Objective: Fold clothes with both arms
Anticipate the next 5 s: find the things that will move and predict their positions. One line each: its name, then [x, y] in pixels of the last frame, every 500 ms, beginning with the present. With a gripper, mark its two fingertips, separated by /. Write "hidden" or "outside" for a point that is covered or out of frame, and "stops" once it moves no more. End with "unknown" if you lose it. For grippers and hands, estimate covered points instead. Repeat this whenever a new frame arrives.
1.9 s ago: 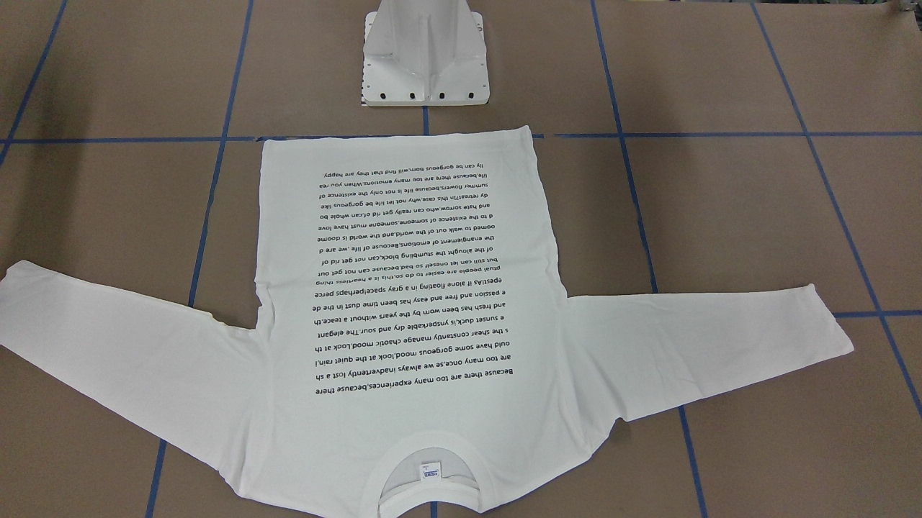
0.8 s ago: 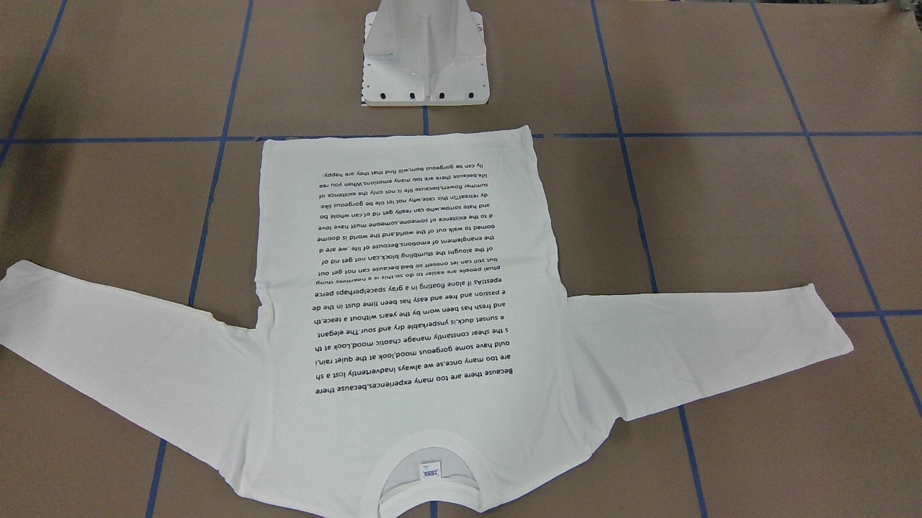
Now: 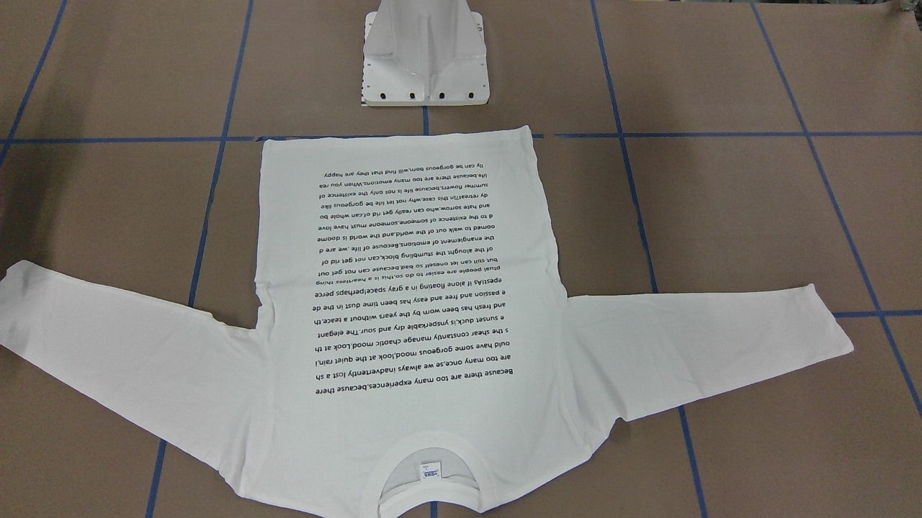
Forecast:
white long-sleeved shirt with black text: [413, 328] [413, 328] [413, 328] [413, 328] [413, 328] [418, 328] [422, 328] [428, 328] [436, 328] [443, 328] [444, 328]
robot's right gripper: outside [3, 303]/outside [7, 306]/outside [3, 313]/outside outside outside [17, 297]/[16, 297] [177, 283]/[175, 283] [357, 304]/[356, 304] [467, 323]/[466, 323] [510, 322]/[509, 322]

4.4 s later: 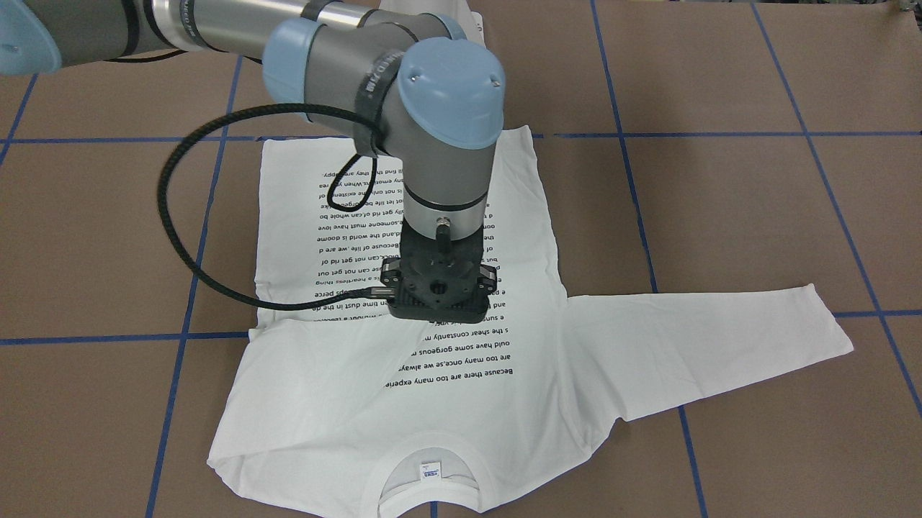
robot's left gripper: outside outside outside outside outside/[920, 210] [912, 249]/[855, 232] [867, 271]/[821, 261] [840, 285]/[801, 279] [831, 293]/[796, 287] [820, 292]/[792, 287] [809, 291]/[792, 288]
robot's right gripper: [453, 321]/[452, 321] [501, 324]/[500, 324] [540, 324]/[511, 322] [539, 332]/[471, 331] [382, 359]/[307, 368] [155, 364]/[72, 387] [30, 319]/outside outside outside stops

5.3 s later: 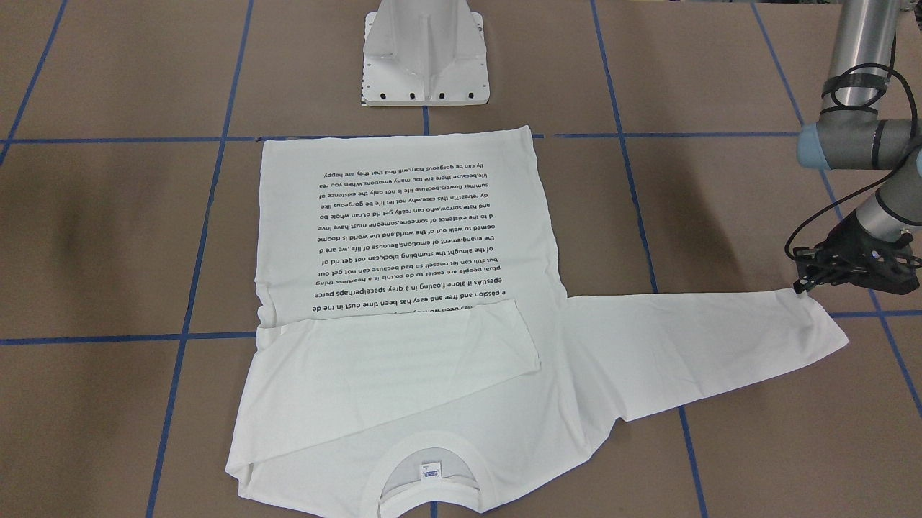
white long-sleeved shirt with black text: [447, 328] [445, 328] [443, 328] [434, 327] [423, 324] [415, 322] stops
robot's left gripper: [798, 290]/[796, 290] [799, 298]/[798, 298] [787, 330]/[786, 329] [681, 296]/[680, 296] [550, 271]/[549, 271] [458, 265]/[457, 264] [387, 270]/[386, 269] [371, 258]/[368, 258] [394, 243]/[349, 232] [512, 268]/[456, 250] [683, 307]/[623, 282]
robot's right gripper: outside outside outside outside outside outside outside outside [20, 283]/outside [165, 287]/[95, 302] [324, 303]/[260, 308]

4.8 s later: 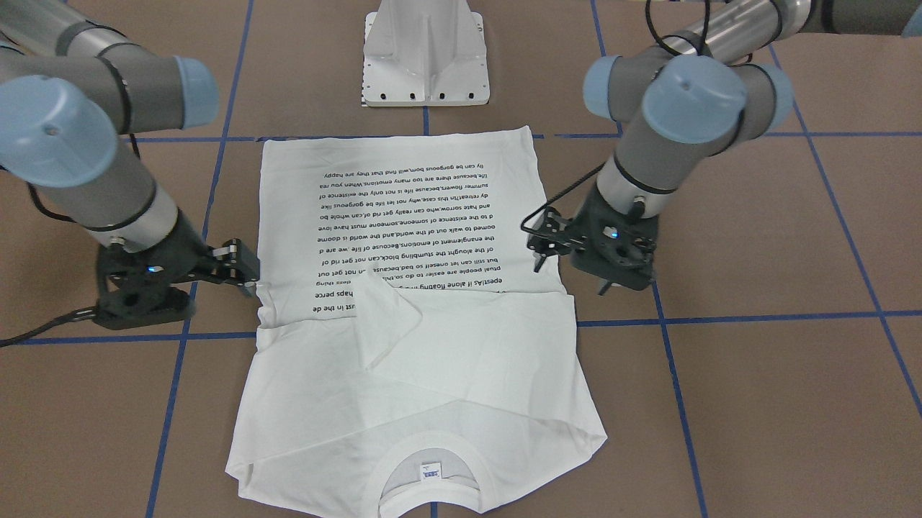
robot's left gripper: [609, 293]/[551, 271] [749, 313]/[688, 283] [763, 313]/[702, 282] stops
robot's right gripper: [260, 294]/[193, 303] [390, 308]/[330, 309] [424, 318]/[377, 320] [427, 321]/[390, 323] [431, 323]/[400, 324] [428, 326]/[408, 327] [417, 325]/[417, 325] [386, 324]/[386, 324] [380, 330]/[380, 330] [425, 324]/[396, 326] [427, 318]/[402, 320]

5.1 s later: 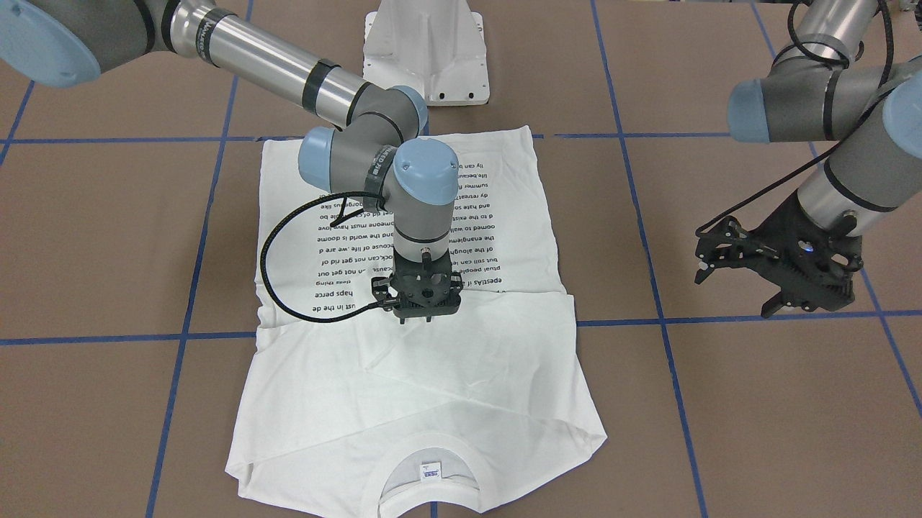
robot's left gripper: [760, 312]/[700, 280] [760, 311]/[699, 280] [759, 311]/[699, 280] [759, 311]/[698, 280] [759, 311]/[699, 280] [759, 311]/[698, 280] [759, 311]/[698, 280] [753, 302]/[692, 274] [718, 227]/[661, 207] [645, 175]/[598, 157] [576, 150]/[534, 141]
robot's right gripper: [427, 318]/[402, 320] [423, 319]/[402, 320] [417, 319]/[407, 320] [412, 319]/[411, 319] [360, 317]/[359, 317] [304, 317]/[303, 317] [296, 320]/[295, 320] [321, 307]/[283, 313] [307, 231]/[251, 237] [306, 178]/[257, 184] [288, 159]/[241, 164]

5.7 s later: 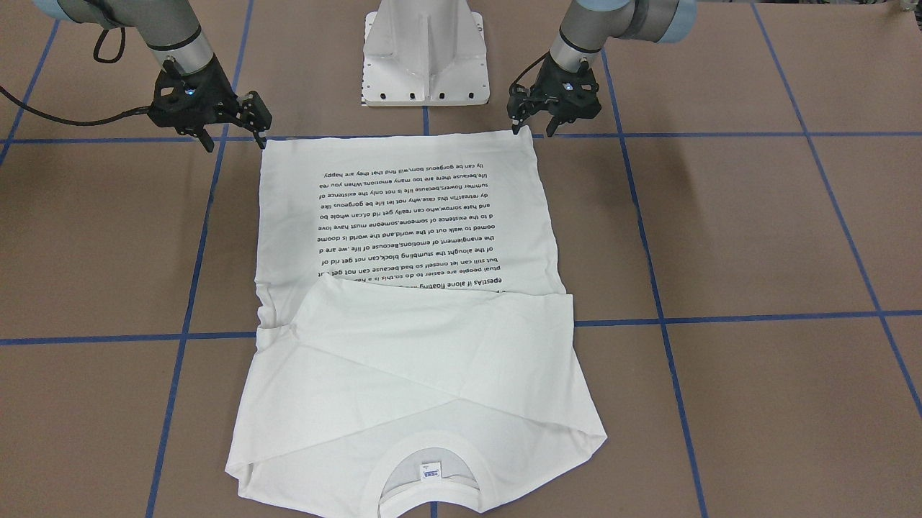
white long-sleeved shirt with black text: [413, 321] [413, 321] [413, 321] [413, 321] [413, 320] [413, 320] [413, 319] [413, 319] [410, 311] [406, 301] [402, 292]
robot's left gripper: [548, 136]/[513, 133] [538, 136]/[513, 134] [526, 136]/[518, 135] [519, 133]/[518, 133] [509, 117]/[508, 117] [507, 114]/[506, 114] [505, 110]/[504, 110] [504, 109]/[503, 108] [504, 108]/[503, 108] [504, 106]/[504, 106] [517, 47]/[516, 47]
robot's right gripper: [262, 148]/[214, 151] [262, 148]/[214, 151] [262, 148]/[214, 151] [257, 148]/[209, 151] [253, 137]/[207, 142] [283, 138]/[244, 141] [288, 145]/[256, 148] [284, 146]/[256, 149] [281, 146]/[263, 148] [271, 138]/[270, 138] [238, 76]/[237, 76]

